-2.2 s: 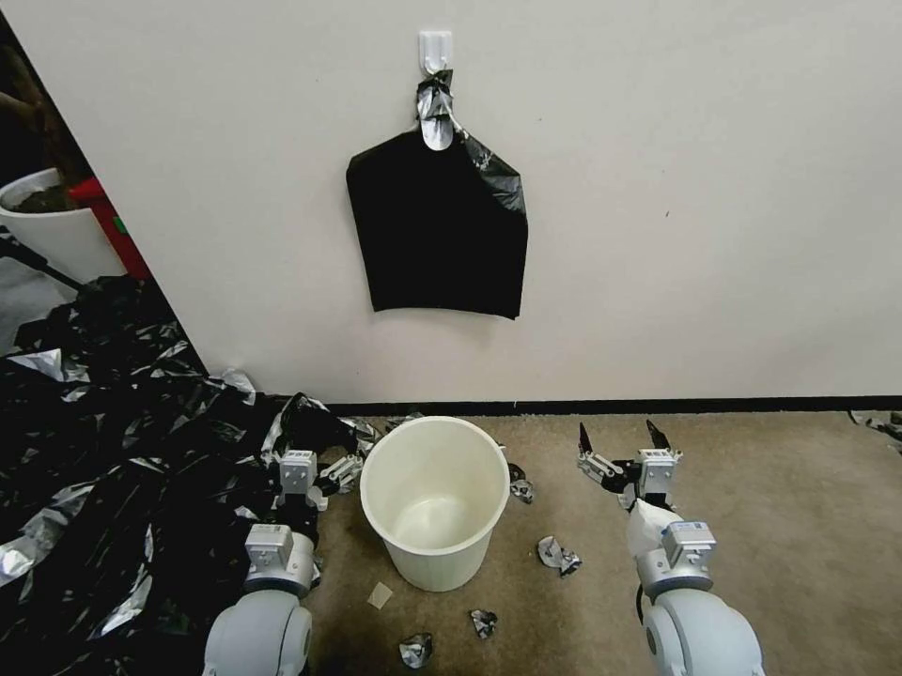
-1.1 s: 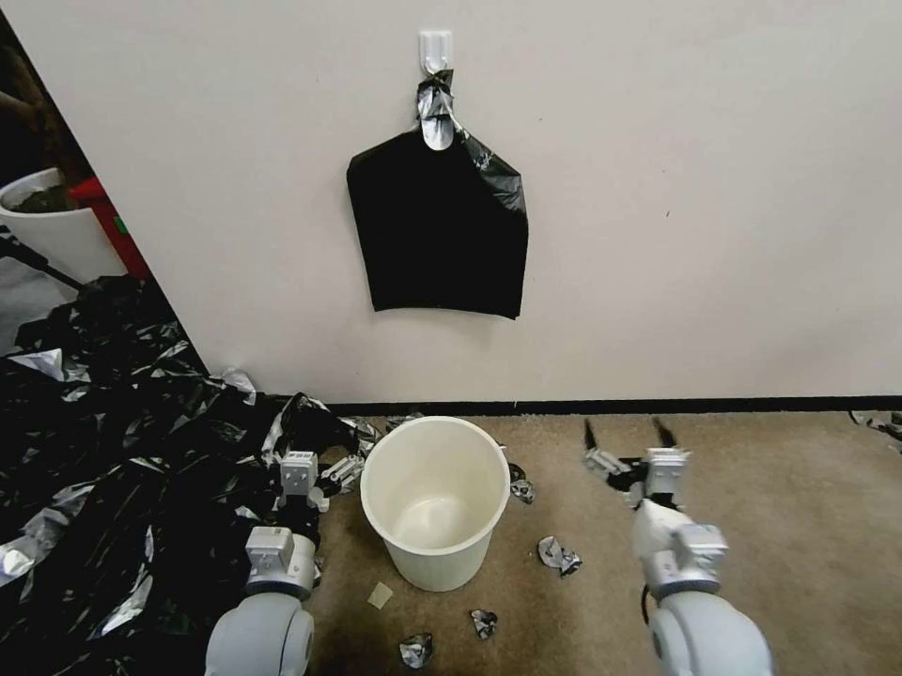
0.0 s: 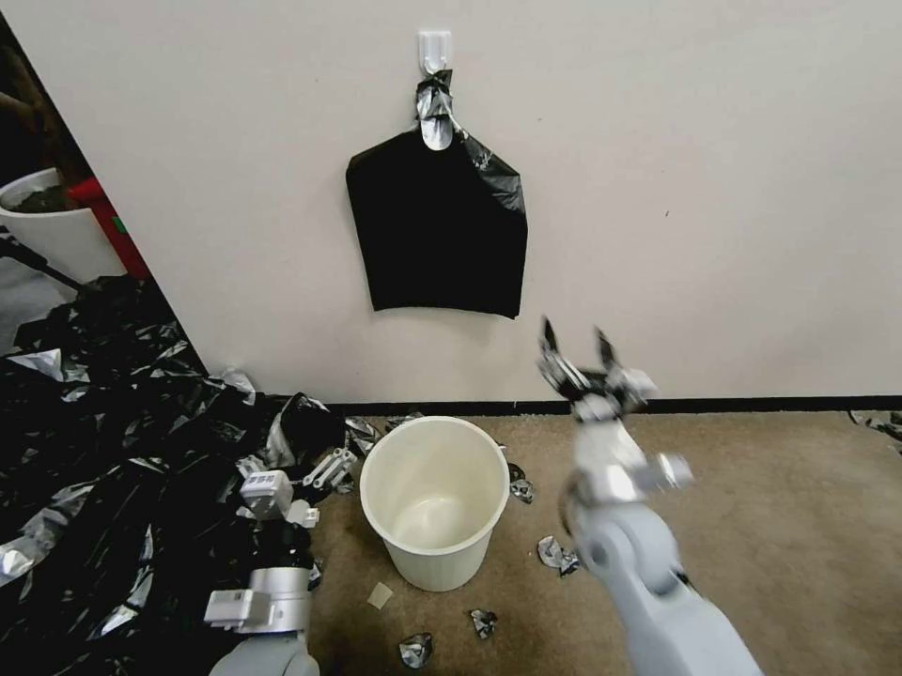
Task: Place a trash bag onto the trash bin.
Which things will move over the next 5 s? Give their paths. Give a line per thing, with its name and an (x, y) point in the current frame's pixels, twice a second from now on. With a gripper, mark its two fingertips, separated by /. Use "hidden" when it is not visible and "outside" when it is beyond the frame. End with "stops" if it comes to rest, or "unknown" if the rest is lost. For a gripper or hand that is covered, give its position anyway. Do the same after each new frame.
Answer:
robot's left gripper: (272, 418)/(344, 411) (235, 422)/(313, 408) (194, 420)/(278, 400) (196, 424)/(278, 403) (191, 426)/(274, 405) (195, 432)/(276, 411) (197, 436)/(278, 416) (195, 441)/(275, 420) (190, 442)/(270, 421) (171, 431)/(252, 410) (154, 410)/(237, 393)
robot's right gripper: (597, 331)/(547, 320) (472, 213)/(448, 180) (454, 152)/(427, 111) (448, 137)/(424, 106) (446, 117)/(437, 105) (441, 103)/(441, 103) (417, 115)/(417, 115) (398, 152)/(398, 152) (385, 261)/(385, 261) (380, 346)/(380, 346) (400, 303)/(399, 304)

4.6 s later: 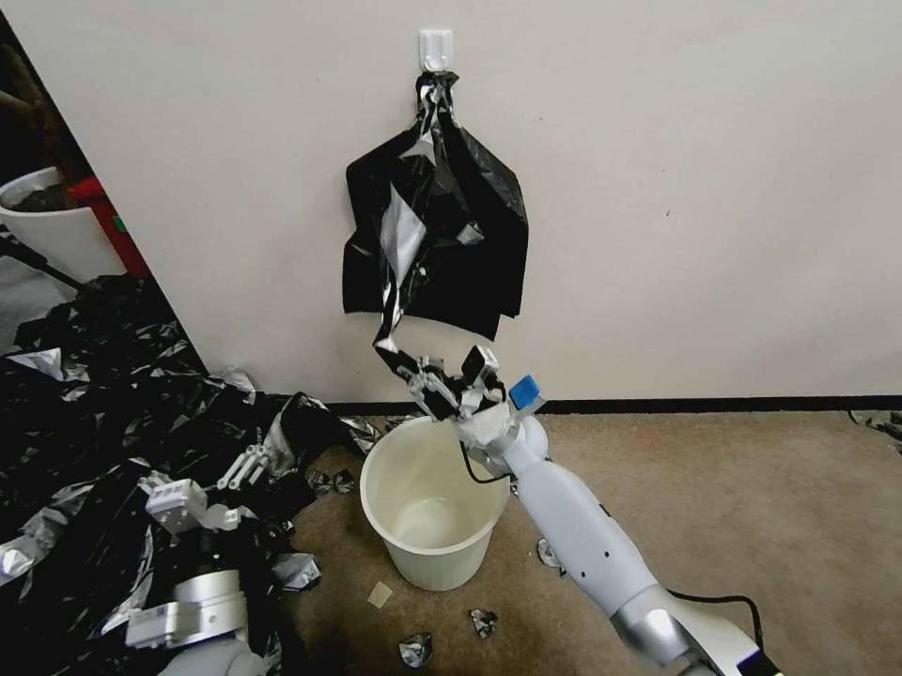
black trash bag: (423, 237) (435, 227) (438, 226) (438, 227) (438, 227) (440, 226) (443, 225) (433, 225) (435, 225) (445, 223) (457, 224)
robot's left gripper: (167, 424)/(248, 404) (158, 409)/(241, 392) (185, 401)/(264, 387) (177, 404)/(257, 387) (159, 406)/(241, 387) (173, 401)/(253, 382) (200, 348)/(274, 339) (271, 203)/(334, 241) (365, 164)/(411, 216) (430, 201)/(457, 261) (441, 229)/(456, 270)
robot's right gripper: (381, 356)/(381, 357) (410, 300)/(406, 303) (507, 331)/(469, 341) (489, 242)/(422, 280) (480, 234)/(430, 274) (468, 244)/(450, 259) (454, 241)/(454, 241) (475, 204)/(475, 204) (482, 218)/(482, 218) (485, 221)/(485, 221) (479, 211)/(479, 211)

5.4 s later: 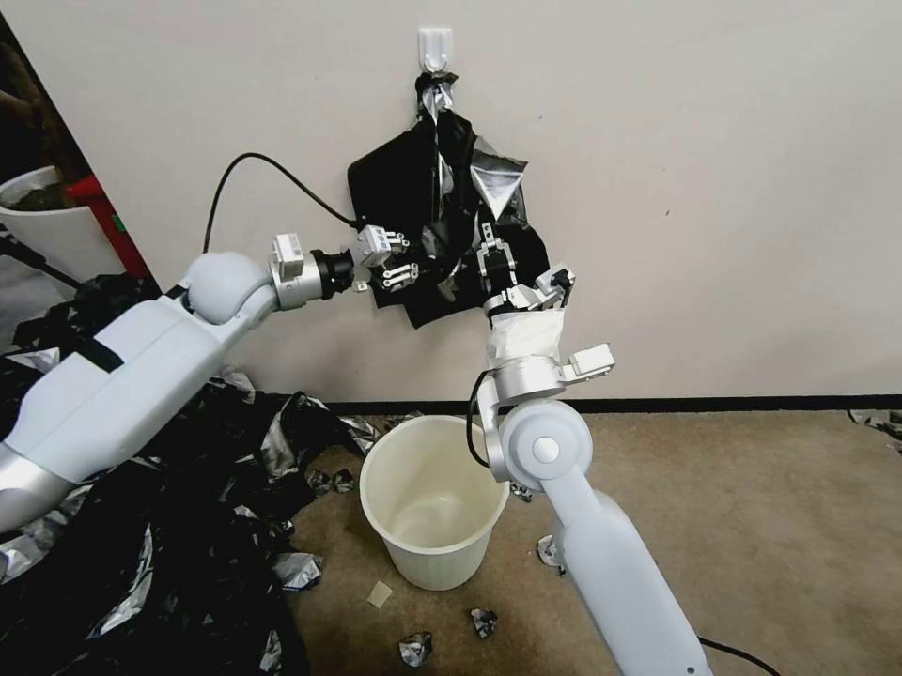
black trash bag: (462, 228) (451, 257) (441, 285) (430, 314) (434, 380) (437, 430) (437, 461) (436, 471) (435, 482) (435, 495) (437, 508)
robot's left gripper: (443, 244)/(448, 259) (409, 231)/(409, 231) (364, 250)/(364, 251) (376, 300)/(376, 300) (391, 377)/(391, 377) (401, 431)/(401, 431) (386, 458)/(386, 458) (371, 457)/(372, 457) (375, 502)/(375, 502) (367, 532)/(367, 532) (367, 546)/(367, 546)
robot's right gripper: (481, 209)/(481, 209) (500, 238)/(500, 237) (525, 277)/(525, 277) (530, 308)/(530, 308) (504, 363)/(503, 363) (497, 401)/(496, 401) (509, 443)/(508, 442) (518, 464)/(518, 464) (511, 494)/(511, 494) (509, 530)/(508, 530) (510, 545)/(510, 545)

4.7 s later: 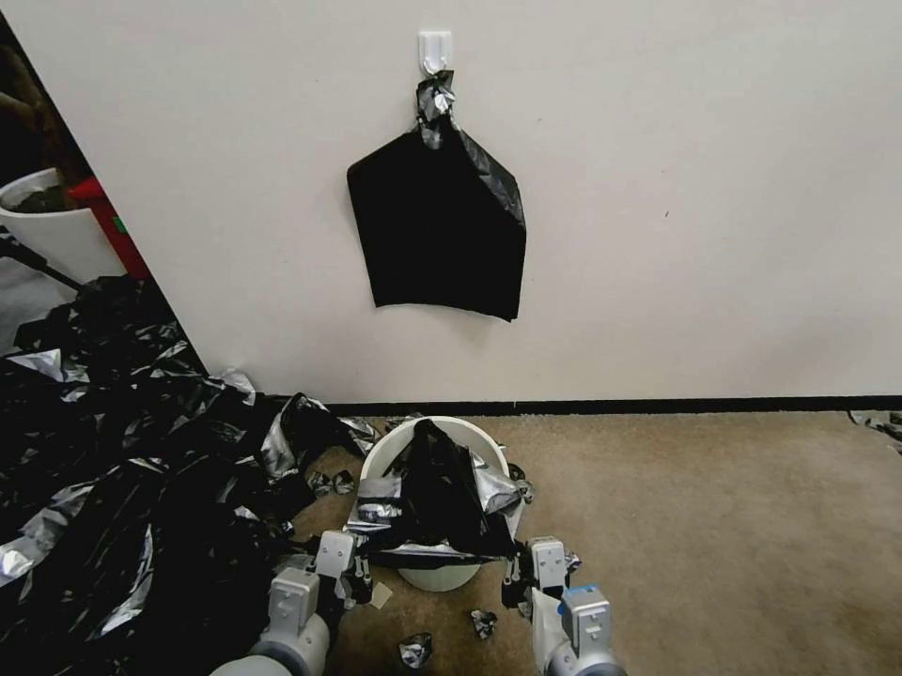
black trash bag: (437, 500) (437, 514) (438, 520) (438, 527) (434, 524) (430, 528) (428, 528) (428, 528) (424, 503) (418, 471) (422, 460)
white trash bin: (434, 500) (434, 500) (434, 500) (434, 500) (434, 500) (434, 500) (434, 500) (434, 500) (447, 485) (463, 467) (471, 463)
robot's left gripper: (368, 541)/(368, 541) (367, 550)/(367, 550) (370, 553)/(370, 554) (347, 541)/(367, 545) (331, 531)/(385, 544) (314, 507)/(378, 524) (264, 402)/(336, 401) (206, 391)/(281, 380) (220, 404)/(291, 392) (242, 411)/(309, 398) (236, 424)/(303, 409)
robot's right gripper: (507, 536)/(507, 536) (511, 540)/(511, 540) (514, 536)/(513, 536) (537, 552)/(512, 556) (551, 520)/(490, 530) (541, 428)/(482, 437) (487, 413)/(445, 438) (469, 421)/(445, 440) (474, 419)/(467, 421) (519, 454)/(515, 453) (539, 441)/(510, 441)

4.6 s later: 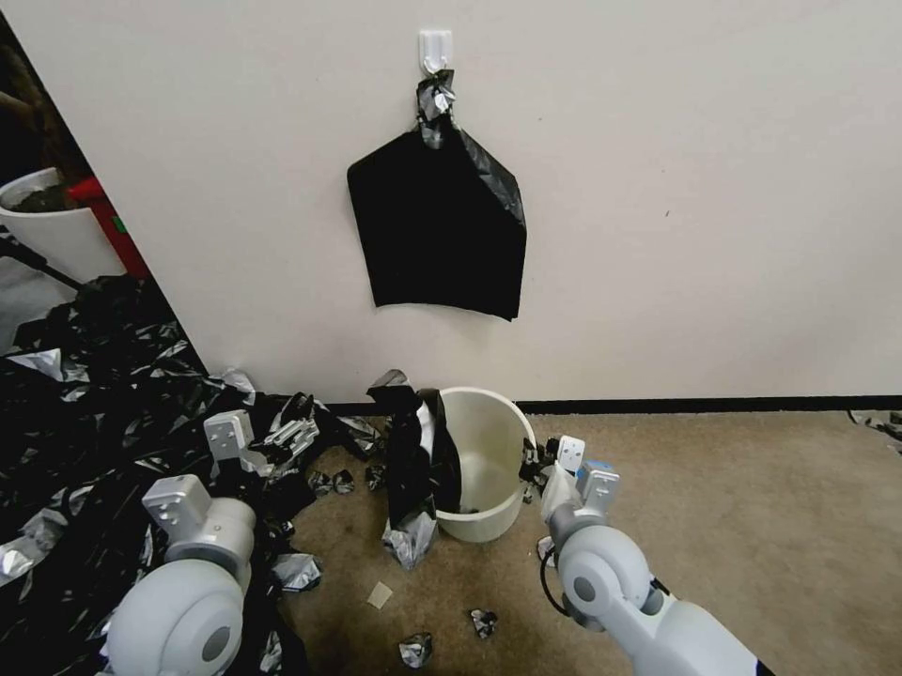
black trash bag: (417, 465) (423, 458) (428, 452) (433, 446) (433, 446) (440, 445) (450, 442) (452, 442) (455, 445) (462, 426) (458, 423)
white trash bin: (467, 463) (472, 463) (478, 462) (482, 462) (482, 462) (481, 462) (482, 462) (482, 462) (475, 463) (463, 473) (450, 444)
robot's left gripper: (245, 411)/(312, 399) (235, 429)/(301, 412) (203, 421)/(272, 401) (205, 412)/(271, 393) (271, 396)/(327, 384) (339, 408)/(388, 402) (400, 409)/(448, 411) (414, 422)/(447, 425) (420, 437)/(427, 438) (412, 445)/(413, 445) (399, 390)/(400, 390)
robot's right gripper: (527, 450)/(523, 449) (547, 442)/(511, 444) (536, 388)/(479, 396) (469, 429)/(433, 427) (449, 421)/(441, 421) (473, 415)/(470, 415) (494, 416)/(493, 415) (497, 415)/(496, 415) (504, 407)/(504, 407) (535, 385)/(534, 385) (534, 480)/(533, 480)

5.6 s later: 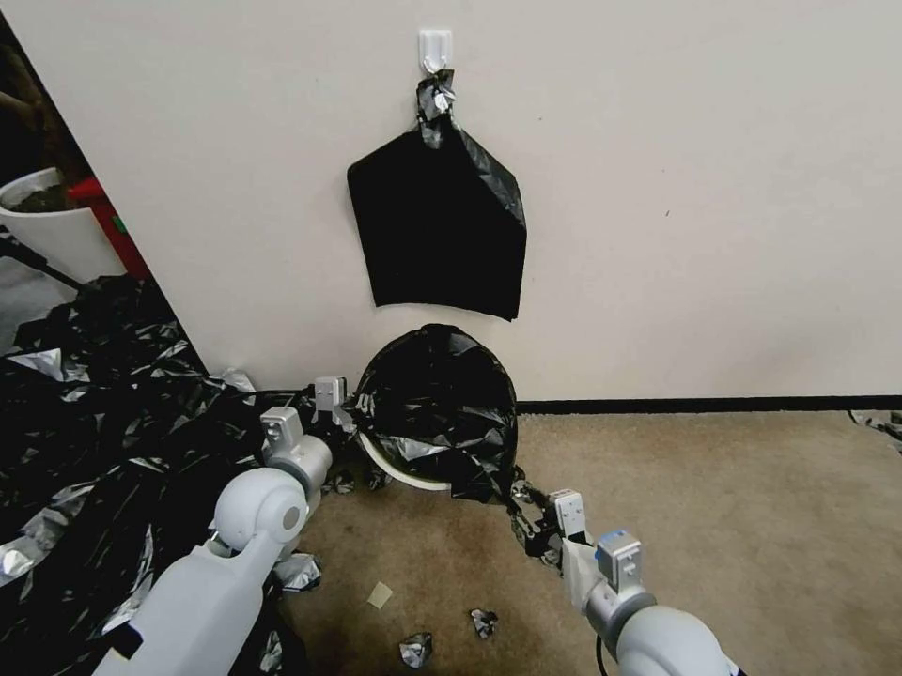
black trash bag: (440, 406) (435, 400) (442, 399) (439, 405) (438, 410) (440, 415) (445, 427) (449, 439) (452, 451) (455, 455) (457, 456)
white trash bin: (437, 410) (431, 403) (437, 401) (438, 402) (438, 402) (440, 407) (445, 422) (450, 438) (453, 451) stops
robot's left gripper: (379, 382)/(380, 382) (374, 380)/(376, 380) (379, 379)/(381, 379) (375, 381)/(377, 381) (375, 393)/(377, 392) (375, 390)/(376, 390) (370, 392)/(372, 392) (385, 415)/(387, 415) (385, 422)/(386, 422) stops
robot's right gripper: (523, 492)/(503, 498) (500, 458)/(452, 505) (491, 455)/(457, 486) (443, 480)/(437, 487) (440, 504)/(440, 504) (447, 523)/(443, 535) (481, 521)/(476, 580) (427, 403)/(411, 406) (442, 405)/(441, 405) (479, 410)/(479, 410) (446, 440)/(446, 440)

